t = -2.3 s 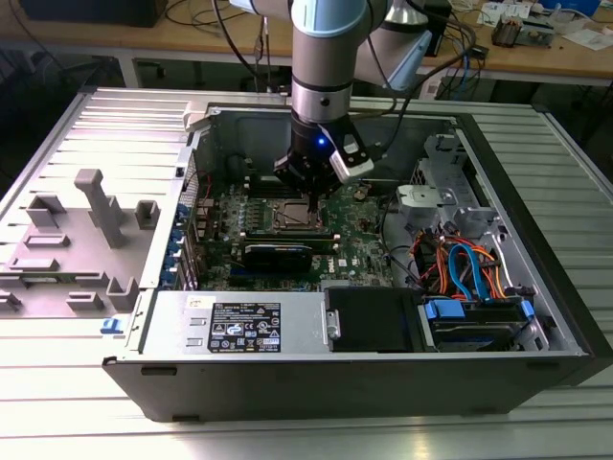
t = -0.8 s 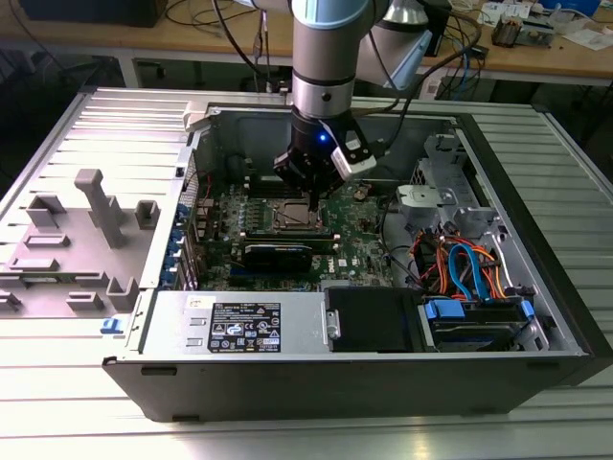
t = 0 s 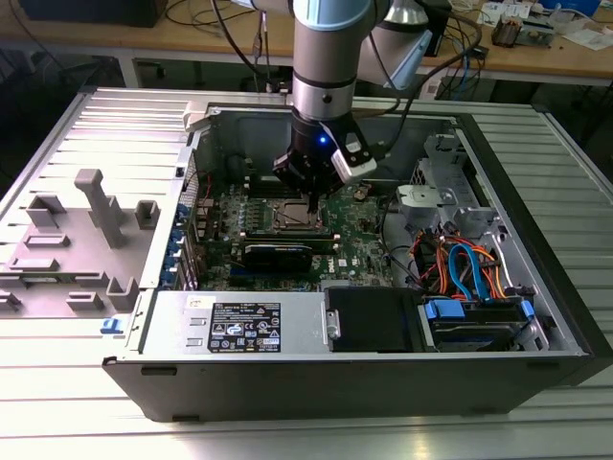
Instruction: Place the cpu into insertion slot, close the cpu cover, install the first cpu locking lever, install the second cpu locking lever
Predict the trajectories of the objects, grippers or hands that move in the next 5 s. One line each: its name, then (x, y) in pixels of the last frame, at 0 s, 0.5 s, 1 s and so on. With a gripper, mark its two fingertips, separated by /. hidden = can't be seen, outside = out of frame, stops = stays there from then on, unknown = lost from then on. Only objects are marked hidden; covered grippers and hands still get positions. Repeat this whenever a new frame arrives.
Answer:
gripper: (312, 208)/(311, 208) (312, 210)/(312, 210) (312, 212)/(312, 212) (312, 212)/(312, 212) (312, 212)/(312, 212) (312, 212)/(312, 212) (312, 212)/(312, 212) (312, 213)/(311, 213) (312, 218)/(311, 218) stops

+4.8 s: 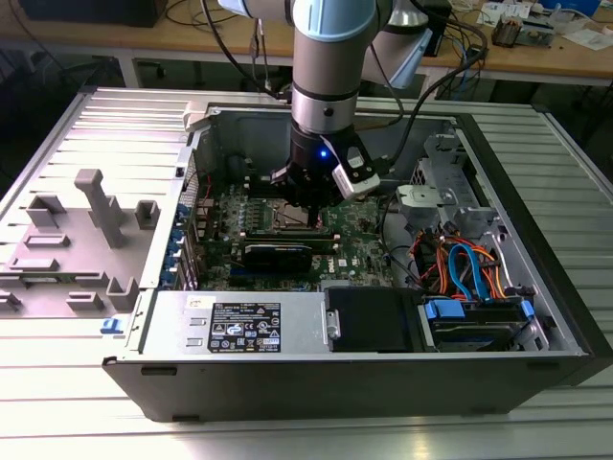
gripper: (312, 221)/(311, 221) (312, 220)/(311, 220) (312, 220)/(311, 220) (312, 220)/(311, 220) (312, 220)/(312, 220) (312, 218)/(312, 218) (302, 218)/(302, 218) stops

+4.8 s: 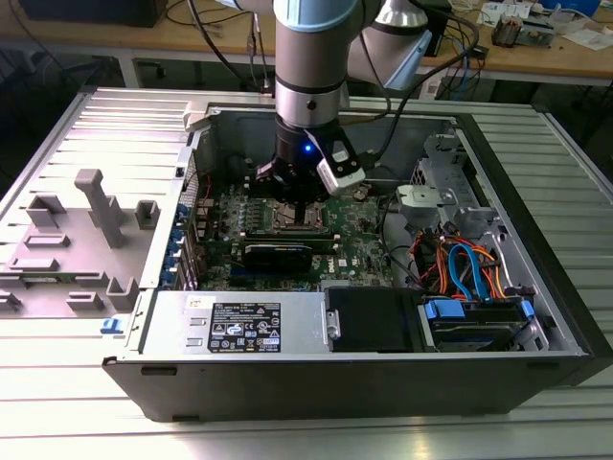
gripper: (299, 217)/(299, 217) (297, 217)/(297, 217) (297, 218)/(297, 218) (292, 218)/(292, 218) (287, 219)/(286, 219) (286, 219)/(286, 219) (278, 222)/(277, 222) (275, 225)/(274, 225) stops

